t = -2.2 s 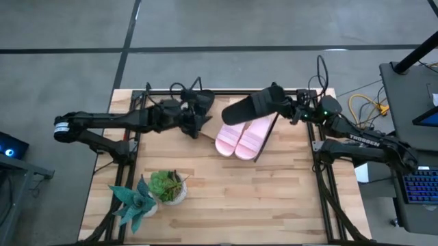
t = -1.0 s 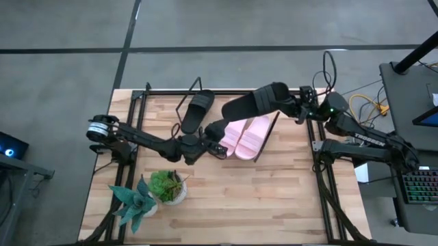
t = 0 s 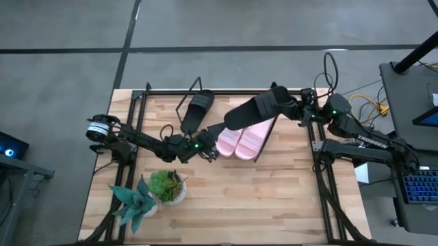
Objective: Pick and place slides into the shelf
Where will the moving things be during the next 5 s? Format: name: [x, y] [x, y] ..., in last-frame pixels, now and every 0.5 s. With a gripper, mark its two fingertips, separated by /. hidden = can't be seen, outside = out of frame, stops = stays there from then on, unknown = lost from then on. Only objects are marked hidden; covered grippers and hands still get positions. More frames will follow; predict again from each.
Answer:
black slide sandal: [257, 108] [254, 110] [252, 111] [245, 108] [233, 101] [224, 102] [220, 107] [215, 113] [214, 117] stops
robot's left gripper: [227, 124]/[225, 123] [229, 123]/[227, 122] [229, 123]/[229, 123] [227, 121]/[227, 121] [214, 113]/[214, 114] [214, 115]/[214, 116] [212, 125]/[213, 127] [209, 128]/[210, 130] [208, 131]/[209, 133] [208, 132]/[208, 133] [212, 135]/[213, 142]
robot's right gripper: [273, 105]/[273, 105] [268, 106]/[268, 106] [266, 109]/[266, 109] [267, 105]/[267, 104] [275, 95]/[275, 92] [278, 96]/[278, 91] [276, 98]/[277, 93] [275, 99]/[276, 95] stops

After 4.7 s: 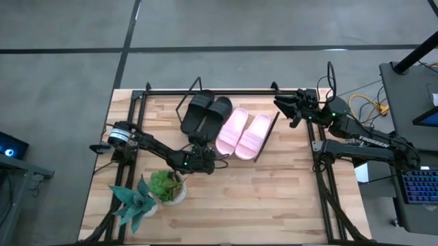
robot's left gripper: [208, 133]/[208, 134] [214, 136]/[215, 145] [217, 159]/[213, 173] [192, 144]/[192, 146] [177, 134]/[177, 134] [171, 139]/[171, 139] [171, 139]/[171, 139] [171, 139]/[171, 139] [172, 144]/[172, 144] [171, 145]/[171, 145] [173, 148]/[173, 148]
robot's right gripper: [273, 101]/[274, 97] [273, 101]/[274, 98] [273, 101]/[274, 98] [271, 105]/[272, 102] [271, 105]/[272, 102] [271, 114]/[272, 109] [270, 147]/[269, 144] [280, 141]/[280, 141] [277, 138]/[277, 138] stops

